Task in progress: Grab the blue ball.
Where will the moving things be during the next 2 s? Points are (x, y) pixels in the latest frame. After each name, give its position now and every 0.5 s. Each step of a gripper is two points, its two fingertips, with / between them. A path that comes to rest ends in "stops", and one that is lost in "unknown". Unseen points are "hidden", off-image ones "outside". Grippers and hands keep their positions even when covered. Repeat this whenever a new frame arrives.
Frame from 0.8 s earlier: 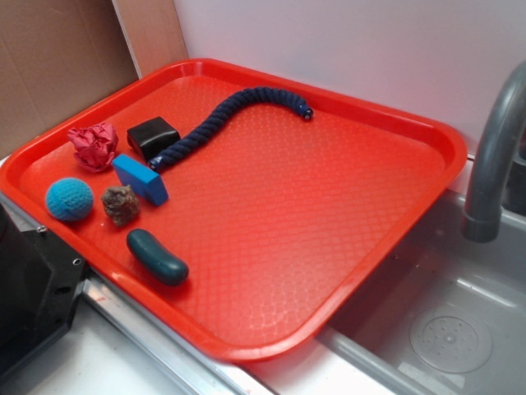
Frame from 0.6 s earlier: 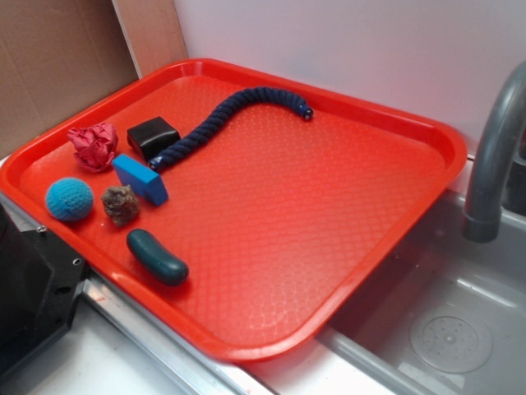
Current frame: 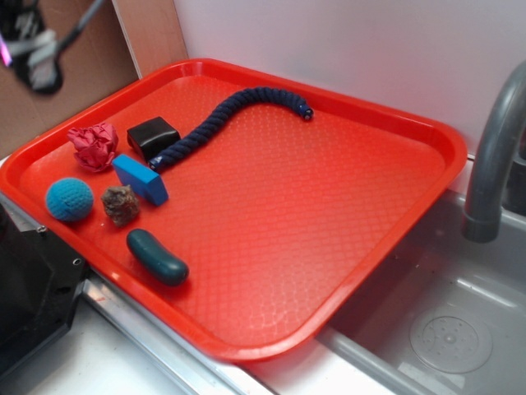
blue crocheted ball: (69, 199) (69, 197) (67, 184) (65, 172) (79, 58)
black robot gripper: (47, 90)/(29, 70) (47, 177)/(37, 134) (58, 183)/(48, 144) (69, 189)/(59, 154) (94, 70)/(71, 52)

